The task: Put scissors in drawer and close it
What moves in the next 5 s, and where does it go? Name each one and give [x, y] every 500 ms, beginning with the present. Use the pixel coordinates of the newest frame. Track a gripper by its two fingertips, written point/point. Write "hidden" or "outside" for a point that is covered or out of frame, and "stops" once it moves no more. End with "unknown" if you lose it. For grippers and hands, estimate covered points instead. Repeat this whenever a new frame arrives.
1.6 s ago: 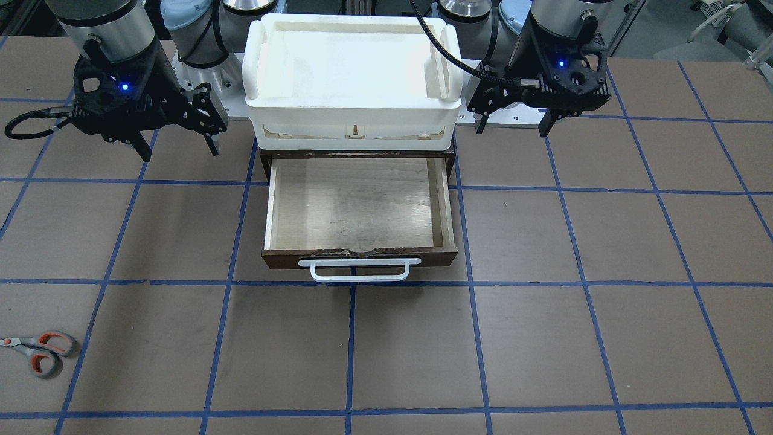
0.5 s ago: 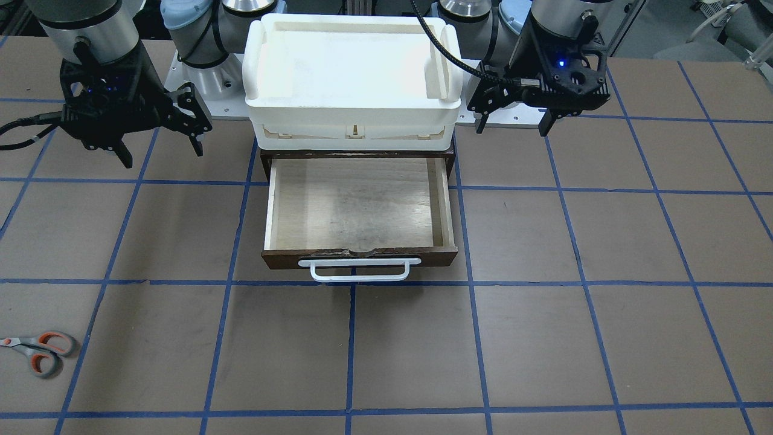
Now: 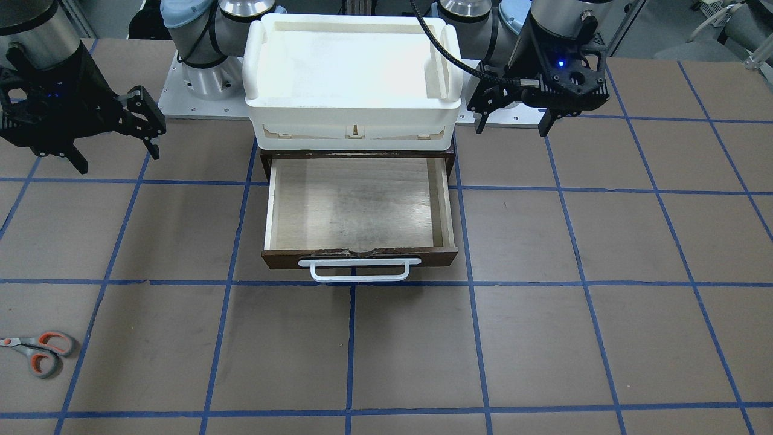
robot's right gripper: [156, 155]/[89, 168] [158, 157]/[92, 170] [144, 164]/[75, 176] [102, 182]/[32, 196] [53, 231]/outside [15, 269]/outside [20, 291]/outside [20, 310]/outside [28, 320]/[3, 368] [33, 323]/[11, 370] [35, 321]/[14, 366]

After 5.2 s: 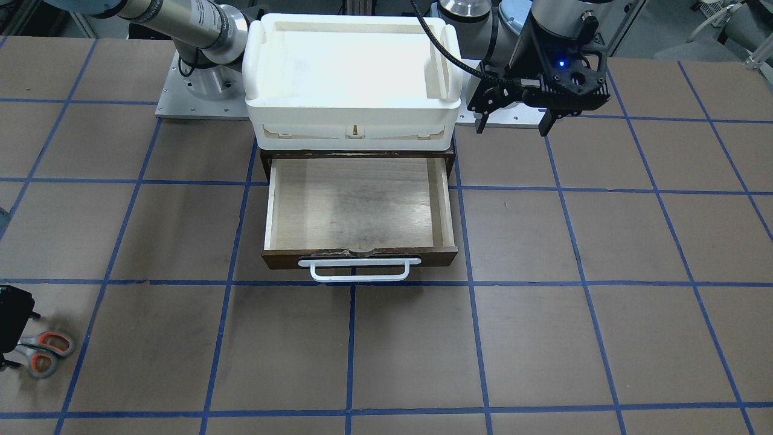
orange and gray scissors: [22, 348] [18, 342] [15, 335] [16, 324] [60, 299] [156, 262] [252, 225] [320, 202] [346, 199] [361, 200] [364, 207]
robot's right gripper: [33, 320]/[13, 365] [33, 322]/[16, 360] [26, 329]/[20, 348] [6, 319]/outside [45, 292]/[38, 313] [144, 249]/[140, 270] [263, 208]/[261, 227] [325, 189]/[325, 207] [347, 190]/[346, 207] [360, 188]/[360, 205] [362, 182]/[360, 214]

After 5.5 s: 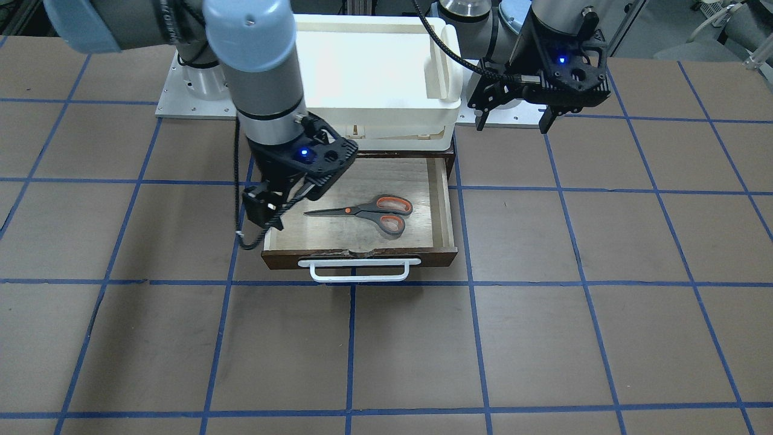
robot's left gripper: [539, 130]/[481, 128] [539, 129]/[481, 127] [538, 128]/[480, 126] [538, 125]/[480, 123] [537, 126]/[480, 124] [534, 162]/[477, 165] [488, 237]/[429, 236] [441, 308]/[382, 307] [416, 330]/[362, 330] [395, 301]/[346, 302] [397, 269]/[349, 271]
robot's right gripper: [317, 185]/[281, 224] [254, 189]/[193, 210] [240, 171]/[173, 183] [227, 163]/[158, 171] [224, 160]/[158, 158] [225, 157]/[158, 155] [232, 148]/[166, 147] [233, 145]/[167, 145] [219, 148]/[154, 146] stops

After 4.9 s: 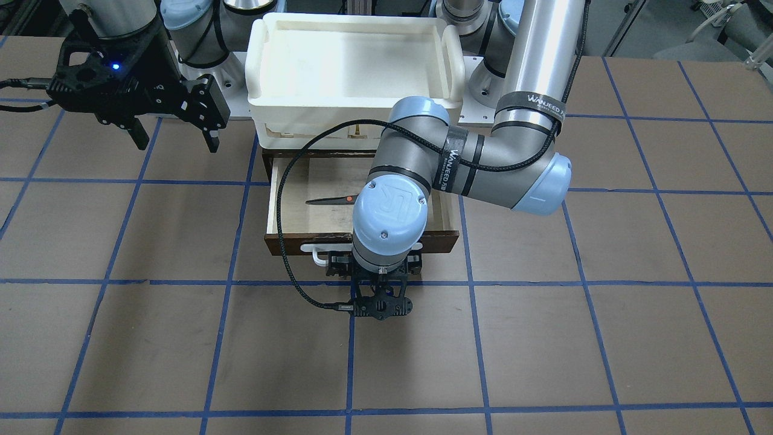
wooden drawer with white handle: [360, 201] [359, 189] [358, 177] [358, 167] [358, 163] stops
robot's left gripper: [397, 272]/[348, 273] [402, 248]/[356, 250] [405, 223]/[360, 227] [402, 201]/[357, 204] [397, 184]/[353, 185] [401, 202]/[355, 201] [443, 197]/[387, 191] [490, 167]/[433, 164] [523, 156]/[466, 155] [530, 153]/[473, 153] [529, 152]/[472, 152]

